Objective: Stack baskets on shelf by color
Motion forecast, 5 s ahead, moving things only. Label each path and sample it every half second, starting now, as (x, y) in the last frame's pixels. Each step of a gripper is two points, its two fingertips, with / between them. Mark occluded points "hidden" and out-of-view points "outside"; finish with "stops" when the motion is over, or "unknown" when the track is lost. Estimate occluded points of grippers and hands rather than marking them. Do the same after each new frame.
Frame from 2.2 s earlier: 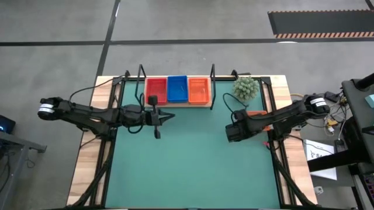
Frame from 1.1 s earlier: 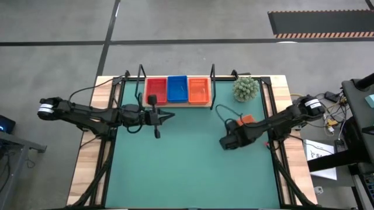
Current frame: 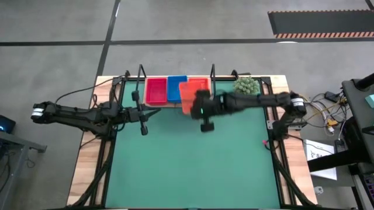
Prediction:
orange plastic basket: (192, 97) (197, 87) (198, 88) stops
robot's right gripper: (195, 113)/(195, 113) (199, 96)/(199, 96) (200, 98)/(200, 98) (201, 100)/(201, 98) (201, 98)/(201, 94) (197, 100)/(197, 99) (194, 106)/(194, 106) (195, 103)/(195, 103) (179, 94)/(179, 94) (177, 95)/(177, 95) (177, 98)/(177, 98)

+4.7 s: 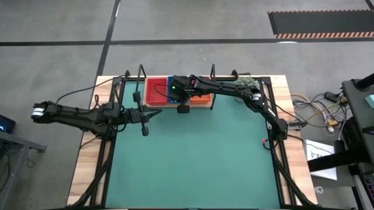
robot's left gripper: (162, 110)/(162, 110) (161, 110)/(161, 110) (155, 118)/(155, 118) (149, 133)/(149, 133) (146, 129)/(146, 129) (149, 124)/(149, 124) (150, 126)/(150, 126) stops
robot's right gripper: (177, 96)/(177, 96) (177, 98)/(177, 98) (181, 110)/(181, 110) (200, 123)/(200, 123) (222, 119)/(222, 119) (235, 118)/(235, 117) (235, 126)/(235, 126) stops

